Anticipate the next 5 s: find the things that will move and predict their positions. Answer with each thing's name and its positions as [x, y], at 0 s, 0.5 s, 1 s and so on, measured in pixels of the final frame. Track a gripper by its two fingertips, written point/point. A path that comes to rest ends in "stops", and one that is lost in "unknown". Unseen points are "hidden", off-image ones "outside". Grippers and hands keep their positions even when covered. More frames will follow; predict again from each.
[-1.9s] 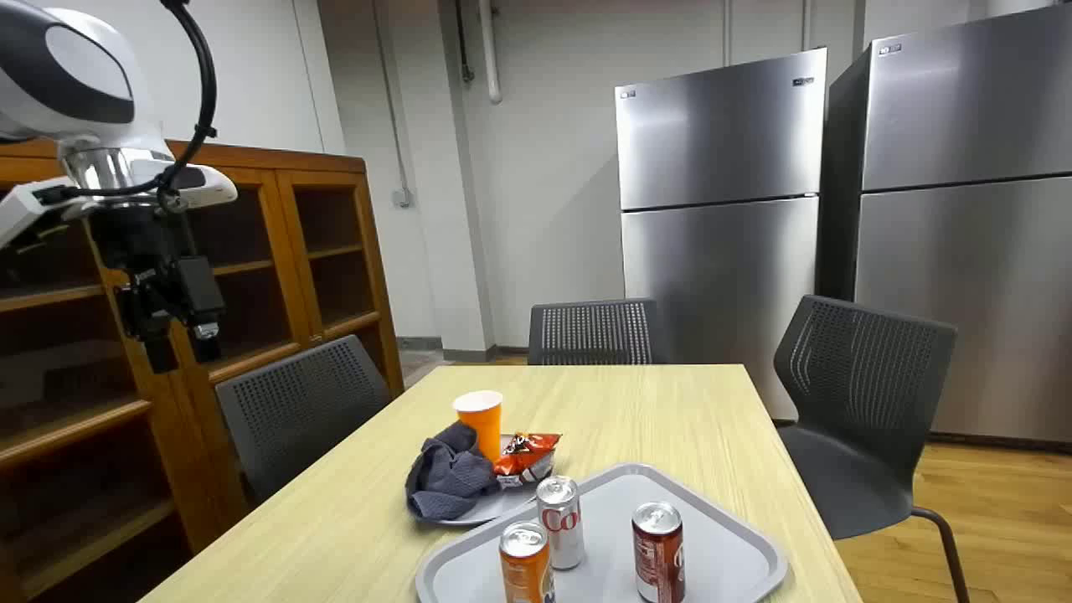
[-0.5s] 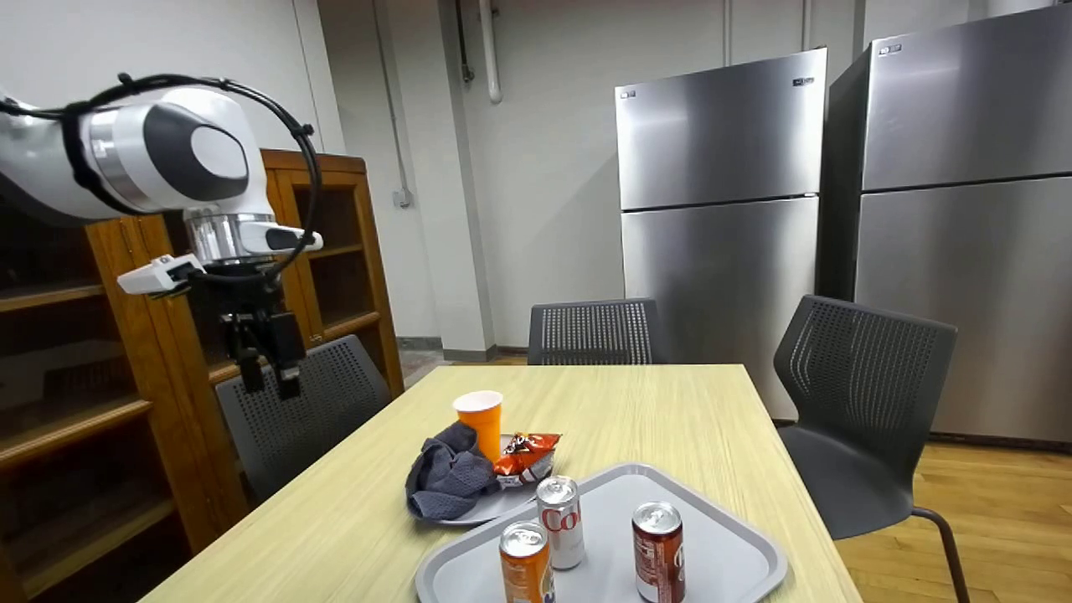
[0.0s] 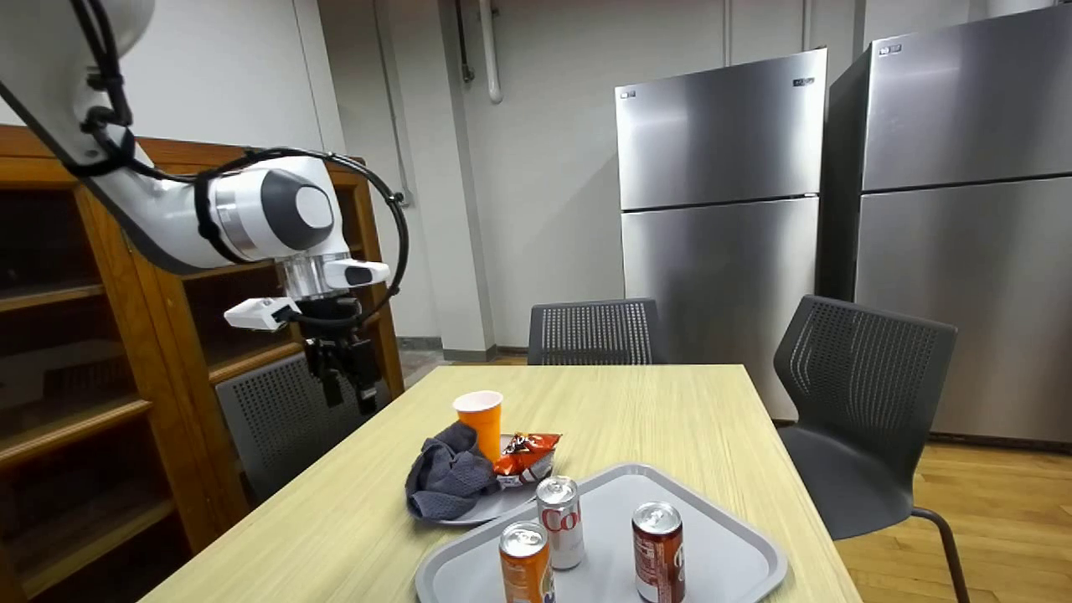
gripper: [371, 411]/[337, 404] [423, 417]/[390, 410] [448, 425]/[415, 419] [450, 424]/[417, 419] [457, 452]/[424, 446] [466, 464]/[433, 458] [473, 480]/[439, 474] [477, 483]/[443, 478] [474, 485]/[450, 482] [463, 485]/[457, 484] [459, 486]/[454, 485]

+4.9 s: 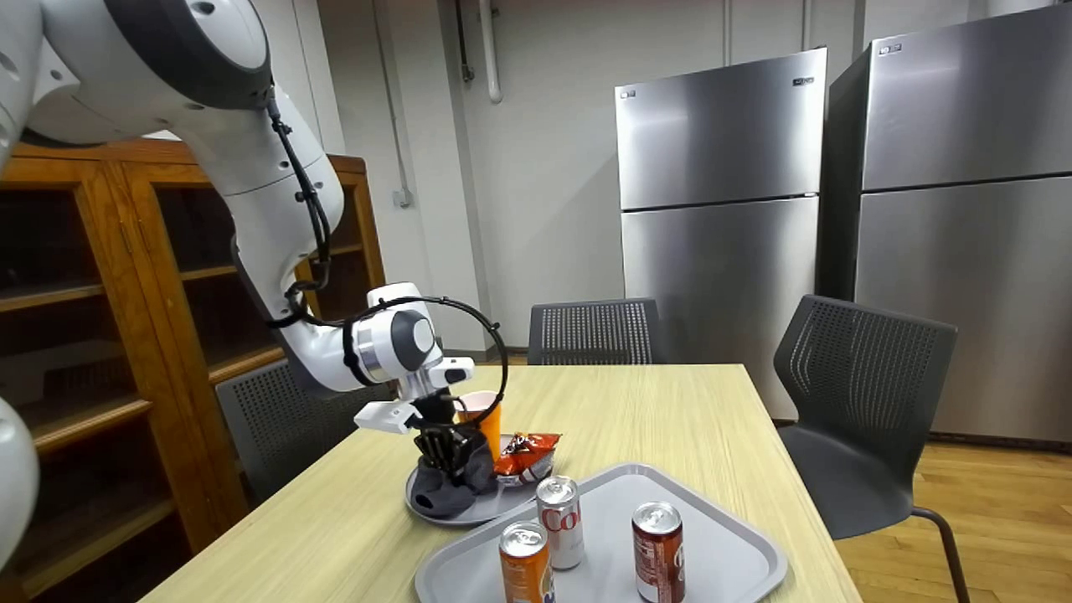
dark gray cloth: [452, 474] [439, 469] [413, 460] [365, 456] [313, 474] [283, 496] [282, 515] [280, 533] [279, 544] stops
gripper: [460, 486]/[456, 485] [446, 476]/[441, 475] [419, 455]/[415, 454] [368, 447]/[363, 446] [314, 465]/[308, 464] [287, 492]/[281, 492] [283, 522]/[277, 521] [294, 519]/[265, 517] [322, 477]/[279, 473] [377, 440]/[344, 432] [407, 430]/[377, 420]

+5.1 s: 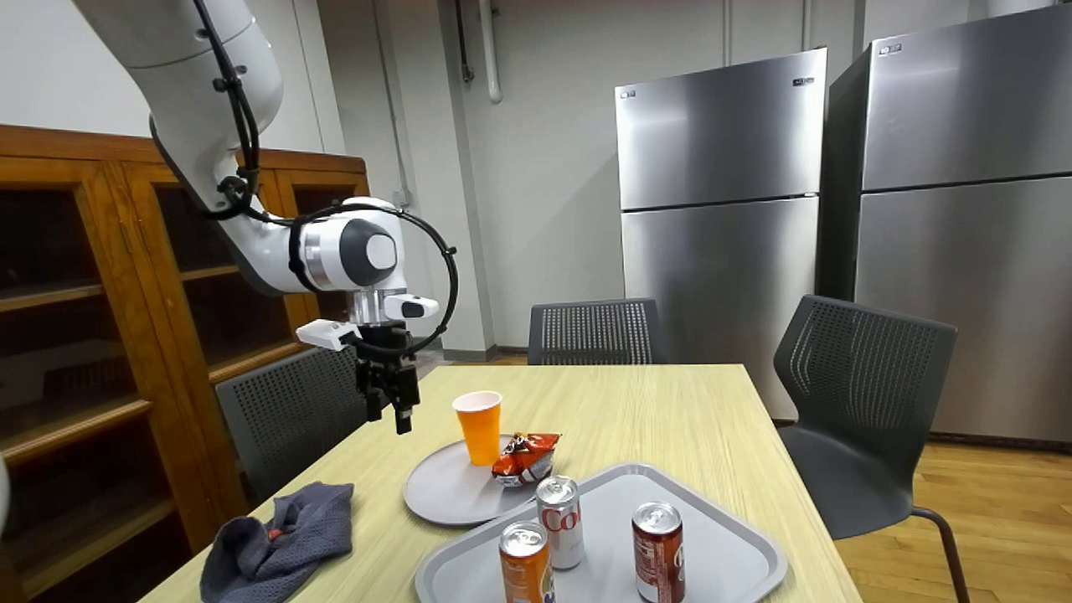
orange plastic cup: [479, 427] [479, 427] [479, 427] [479, 427] [479, 427] [479, 427] [479, 427] [475, 423] [464, 409] [439, 403] [401, 413]
gripper: [407, 430]/[377, 420] [410, 431]/[381, 421] [446, 413]/[419, 402] [468, 400]/[444, 388] [480, 407]/[462, 393] [484, 419]/[469, 405] [485, 427]/[474, 415] [483, 424]/[481, 421] [477, 408]/[476, 407] [445, 396]/[444, 395] [404, 408]/[403, 407]

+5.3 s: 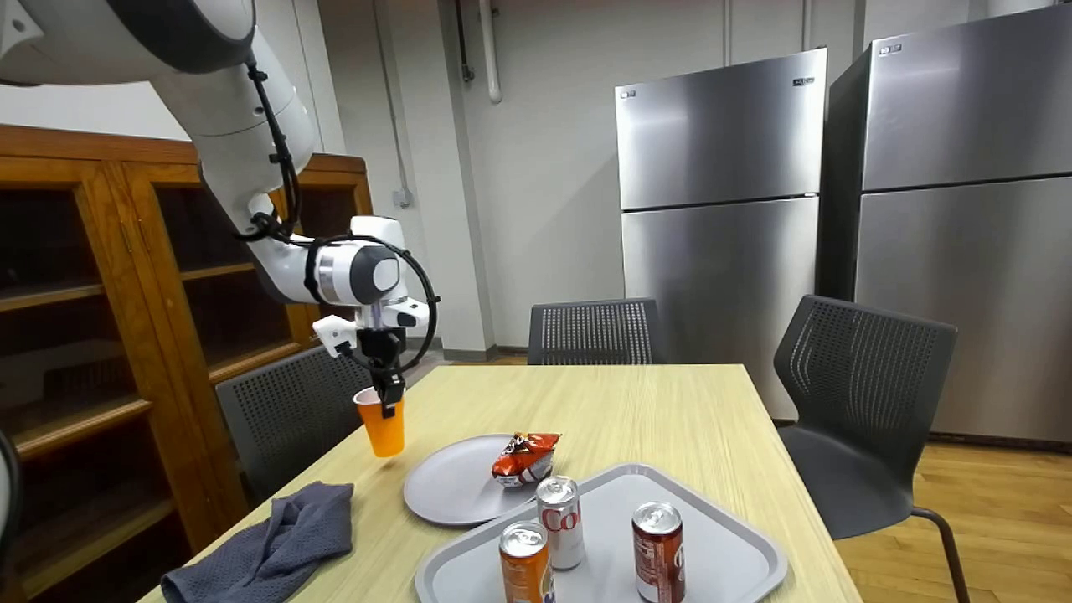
orange plastic cup: [382, 420] [376, 429] [372, 439] stops
gripper: [391, 415]/[390, 415] [384, 423]/[383, 422] [380, 434]/[379, 433] [380, 439]/[378, 437] [389, 440]/[373, 428] [396, 421]/[371, 406] [422, 405]/[394, 395] [459, 402]/[420, 399] [490, 404]/[444, 405] stops

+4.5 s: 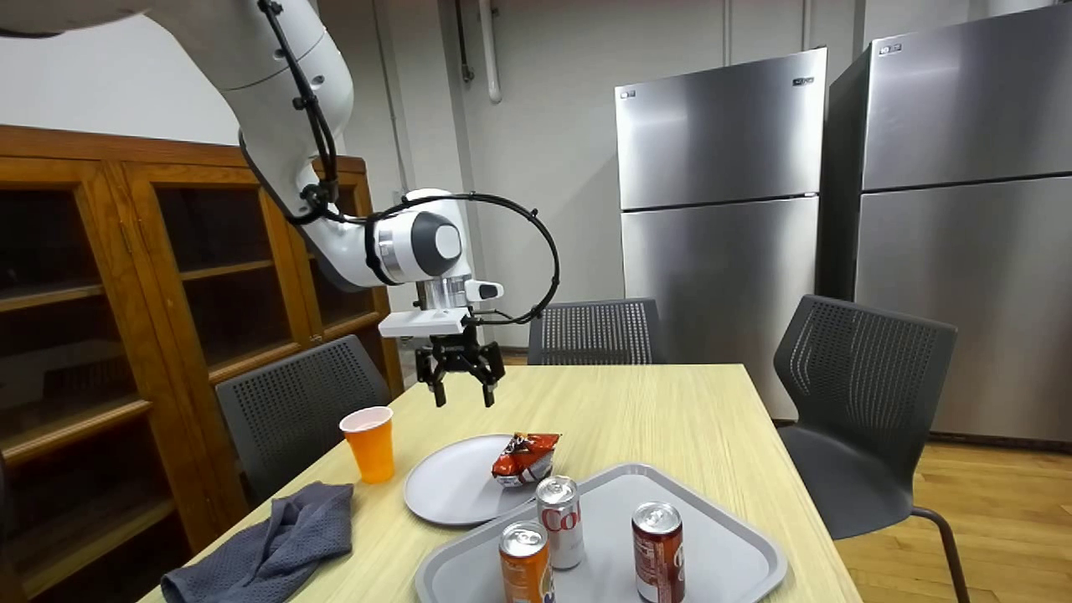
gripper: [490, 404]/[444, 405] [494, 405]/[448, 407] [516, 407]/[469, 411] [532, 414]/[486, 418] [537, 421]/[492, 427] [541, 427]/[495, 434] [542, 432]/[496, 439] [541, 435]/[497, 442] [530, 443]/[512, 446] [522, 445]/[521, 445] [535, 428]/[534, 428]

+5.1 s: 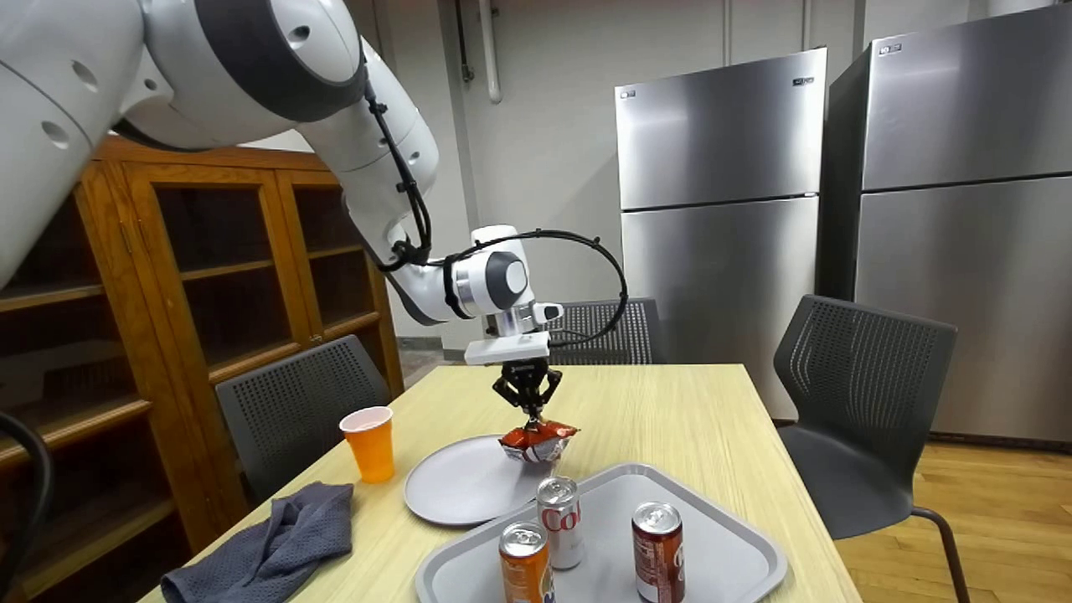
red snack bag: [536, 441] [567, 421] [578, 422] [578, 432] [583, 435] stops
gripper: [539, 424]/[538, 424] [569, 402]/[569, 402] [582, 406]/[581, 406] [583, 415]/[583, 415] [588, 418]/[588, 418] [594, 421]/[587, 420] [607, 409]/[578, 404] [616, 379]/[577, 372] [614, 377]/[575, 371] [615, 377]/[576, 371] [625, 356]/[585, 351]

